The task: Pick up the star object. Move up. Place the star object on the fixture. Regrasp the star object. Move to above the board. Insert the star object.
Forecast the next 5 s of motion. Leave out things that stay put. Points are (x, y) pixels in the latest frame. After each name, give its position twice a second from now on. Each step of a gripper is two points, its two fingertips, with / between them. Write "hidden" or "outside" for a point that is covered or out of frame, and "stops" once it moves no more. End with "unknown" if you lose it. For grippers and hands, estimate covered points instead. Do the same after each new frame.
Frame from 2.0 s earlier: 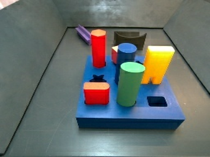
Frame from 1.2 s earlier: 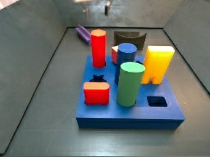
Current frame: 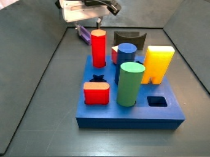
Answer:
purple star peg: (85, 35) (85, 35) (85, 35) (86, 33) (85, 32) (84, 28) (84, 22) (84, 17) (83, 11) (84, 4) (87, 1)
gripper: (98, 31)/(82, 35) (98, 37)/(82, 40) (98, 40)/(82, 43) (92, 39)/(85, 40) (92, 37)/(85, 39) (92, 34)/(85, 36) (91, 27)/(84, 29) (92, 22)/(84, 23) (91, 16)/(83, 17) (90, 8)/(82, 9) outside/(82, 1)

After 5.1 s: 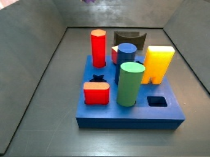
purple star peg: (88, 0) (96, 0) (106, 2) (114, 2) (119, 2) (124, 4) (127, 7) (130, 10) (131, 17) (130, 28) (130, 30)
gripper: (93, 1)/(84, 2) (103, 3)/(93, 4) (113, 5)/(102, 6) (121, 6)/(110, 7) (126, 7)/(115, 7) (131, 7)/(120, 7) (135, 6)/(124, 6) (139, 7)/(128, 6) (138, 21)/(128, 21) (137, 33)/(127, 33) (145, 26)/(123, 27)

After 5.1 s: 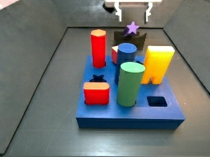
gripper: (146, 23)/(123, 23) (149, 7)/(125, 7) outside outside outside outside outside outside outside (147, 10)/(124, 9) (145, 25)/(123, 25)

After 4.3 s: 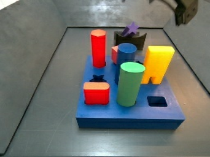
purple star peg: (130, 30) (130, 30) (130, 30) (130, 24) (128, 8) (124, 0) (117, 0) (107, 0) (102, 0) (102, 16) (100, 32)
gripper: (149, 2)/(125, 0) (145, 19)/(124, 19) (143, 32)/(122, 32) (136, 24)/(127, 24) (134, 1)/(124, 2) outside outside outside outside outside (109, 17)/(90, 17)

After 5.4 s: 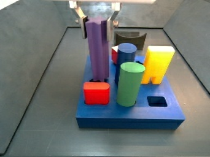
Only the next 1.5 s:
purple star peg: (98, 51) (96, 53) (95, 58) (96, 66)
gripper: (108, 38)/(91, 37) (105, 43)/(91, 39) (98, 53)/(86, 48) (104, 63)/(92, 58)

